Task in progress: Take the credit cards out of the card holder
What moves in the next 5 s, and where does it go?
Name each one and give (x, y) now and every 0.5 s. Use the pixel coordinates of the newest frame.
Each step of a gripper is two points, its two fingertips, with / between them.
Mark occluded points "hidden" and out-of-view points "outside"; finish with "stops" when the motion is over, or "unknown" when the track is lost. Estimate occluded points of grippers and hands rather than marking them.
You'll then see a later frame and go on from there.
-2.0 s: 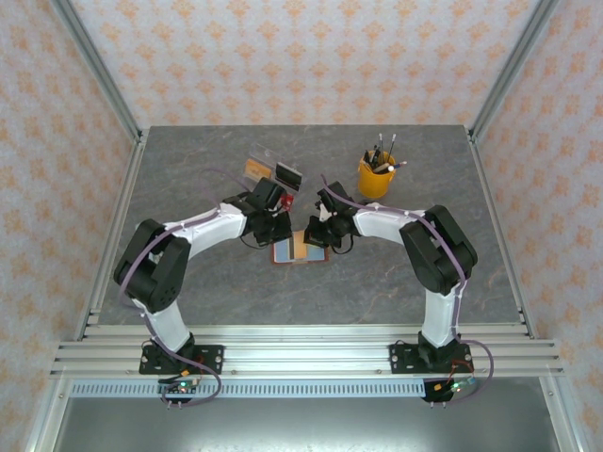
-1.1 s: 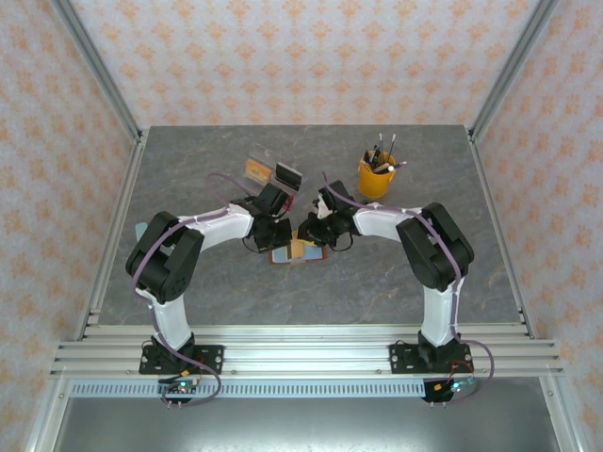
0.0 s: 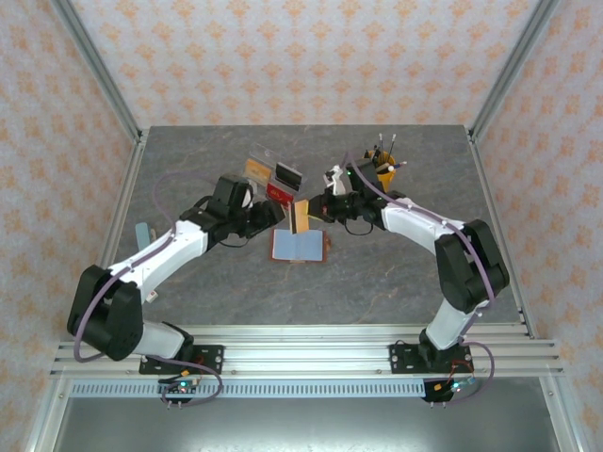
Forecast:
orange credit card: (299, 217) (294, 202) (293, 202) (291, 202) (250, 188) hidden hidden hidden hidden hidden (259, 171)
robot's left gripper: (268, 224)/(283, 216) (286, 215)/(296, 205) (289, 212)/(293, 207) (287, 209)/(287, 209) (249, 198)/(250, 198) (259, 173)/(259, 173) (259, 172)/(259, 171) (259, 174)/(260, 173) (261, 174)/(262, 173) (261, 178)/(265, 173) (263, 168)/(269, 163)
robot's right gripper: (304, 212)/(304, 212) (299, 198)/(299, 198) (299, 198)/(299, 198) (299, 198)/(300, 200) (316, 195)/(335, 203) (329, 202)/(357, 208) (330, 204)/(358, 210) (330, 206)/(358, 212) (330, 207)/(358, 213) stops

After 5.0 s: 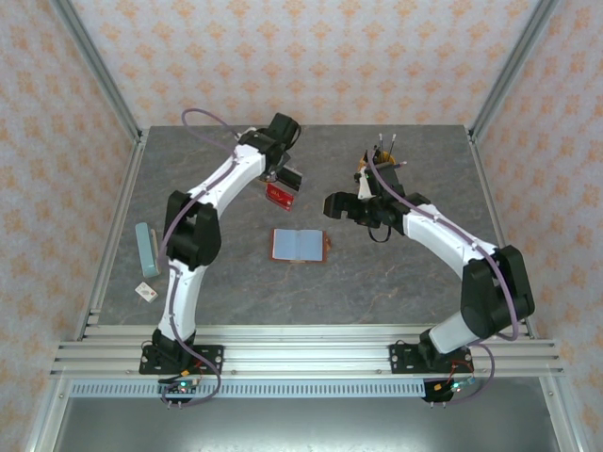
robot's left gripper: (263, 168)/(268, 163) (239, 187)/(255, 176) (214, 241)/(239, 225) (231, 239)/(253, 225) (263, 242)/(272, 237) (273, 243)/(276, 242) (275, 244)/(278, 242) (273, 244)/(279, 241) (281, 241)/(282, 241) (288, 237)/(289, 237) (263, 226)/(272, 222)
robot's right gripper: (327, 209)/(354, 215) (313, 221)/(335, 224) (289, 235)/(311, 235) (293, 241)/(312, 239) (296, 241)/(312, 238) (299, 241)/(312, 239) (299, 241)/(312, 239) (299, 241)/(312, 239) (300, 240)/(311, 239) (299, 240)/(310, 239) (299, 214)/(317, 214)

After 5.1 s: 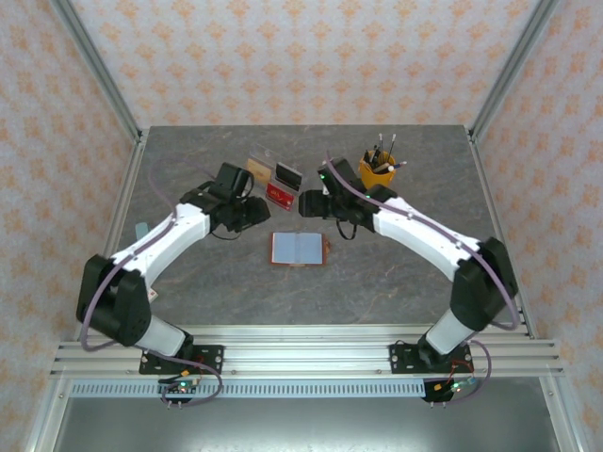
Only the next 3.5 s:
robot's left gripper: (252, 221)/(265, 215) (166, 210)/(202, 192) (147, 222)/(182, 207) (153, 221)/(187, 211) (170, 214)/(204, 209) (177, 214)/(211, 211) stops
robot's right gripper: (304, 205)/(326, 205) (370, 178)/(408, 184) (428, 198)/(461, 214) (423, 205)/(455, 218) (410, 206)/(442, 215) stops

